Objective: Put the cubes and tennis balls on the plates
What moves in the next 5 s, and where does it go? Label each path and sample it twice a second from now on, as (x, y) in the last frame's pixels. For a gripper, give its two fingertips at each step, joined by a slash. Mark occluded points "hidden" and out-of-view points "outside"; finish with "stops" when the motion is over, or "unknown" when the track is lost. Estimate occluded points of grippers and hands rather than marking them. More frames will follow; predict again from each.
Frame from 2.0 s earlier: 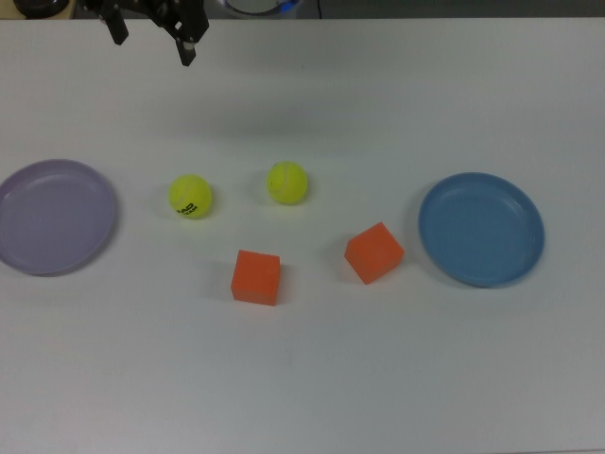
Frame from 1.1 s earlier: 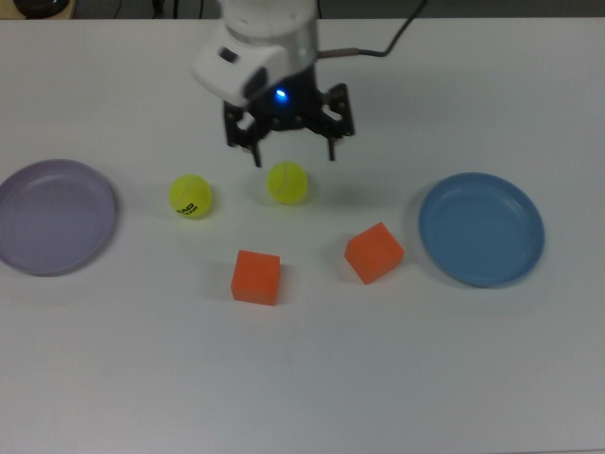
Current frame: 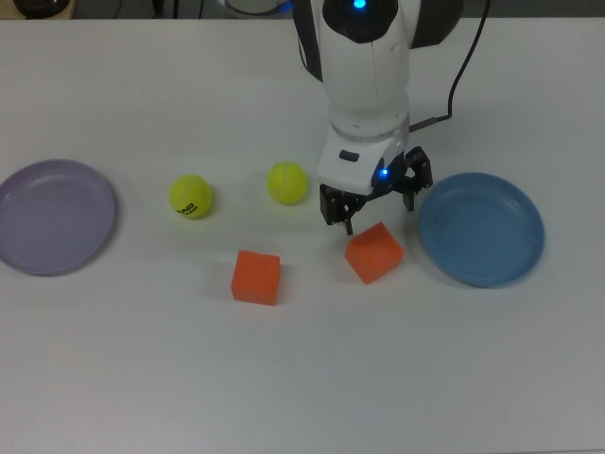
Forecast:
orange cube: (374, 253) (374, 253) (374, 253) (374, 253) (381, 253) (421, 246) (474, 226) (489, 224) (482, 232) stops
gripper: (350, 231)/(407, 210) (357, 245)/(409, 222) (352, 254)/(404, 232) (347, 256)/(398, 234) (353, 259)/(397, 239) (383, 263)/(418, 247) (470, 224)/(505, 208) (470, 227)/(503, 212) (468, 222)/(521, 203) (356, 202)/(422, 202) (242, 217)/(303, 232)

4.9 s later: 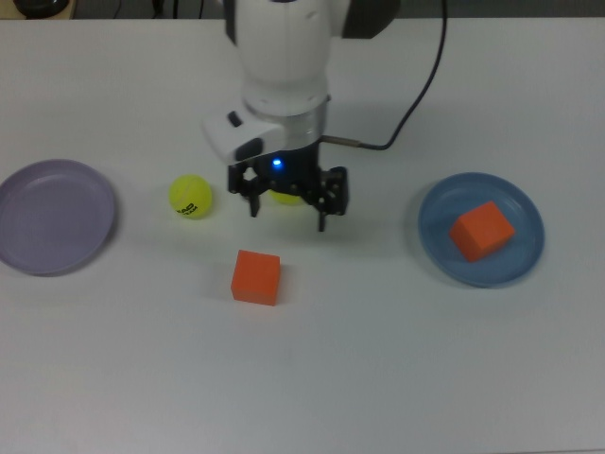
orange cube: (256, 277) (256, 277) (257, 277) (259, 279) (258, 279) (323, 260) (451, 216) (489, 204) (485, 207) (484, 212) (484, 212)
gripper: (258, 215)/(321, 228) (239, 243)/(297, 258) (238, 262)/(295, 276) (233, 271)/(289, 283) (232, 274)/(283, 285) (279, 271)/(323, 276) (432, 221)/(479, 218) (472, 202)/(515, 198) (462, 210)/(504, 208) (451, 200)/(513, 197) (382, 98)/(452, 105)

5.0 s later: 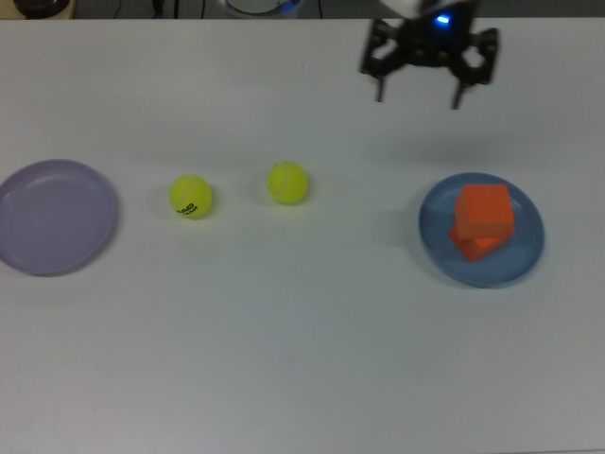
yellow tennis ball: (287, 183) (287, 183) (287, 183) (287, 183) (288, 184) (288, 184) (283, 183) (245, 189) (76, 195) (62, 218) (60, 225)
gripper: (382, 98)/(452, 105) (253, 84)/(314, 99) (234, 118)/(290, 129) (247, 132)/(302, 142) (275, 163)/(328, 171) (272, 170)/(324, 180) (258, 175)/(307, 187) (226, 189)/(263, 201) (69, 186)/(99, 209) (50, 210)/(76, 235) (43, 186)/(84, 218)

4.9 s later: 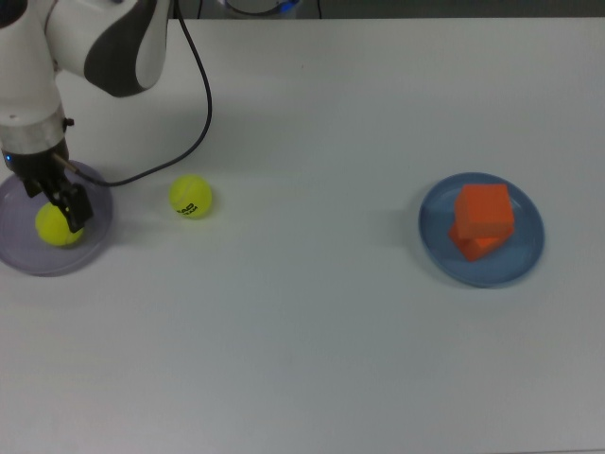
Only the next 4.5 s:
yellow tennis ball: (60, 224) (63, 226) (65, 227) (65, 227) (65, 227) (65, 227) (74, 222) (79, 221) (75, 228) (78, 226)
yellow tennis ball with black logo: (191, 197) (191, 197) (191, 197) (191, 197) (189, 201) (140, 185) (103, 182) (74, 181) stops
gripper: (36, 196)/(75, 229) (135, 177)/(185, 199) (165, 176)/(214, 195) (166, 181)/(213, 201) (170, 197)/(204, 212) (122, 182)/(156, 198) (61, 161)/(91, 180) (52, 174)/(85, 194) (27, 122)/(74, 144) (137, 83)/(201, 97)

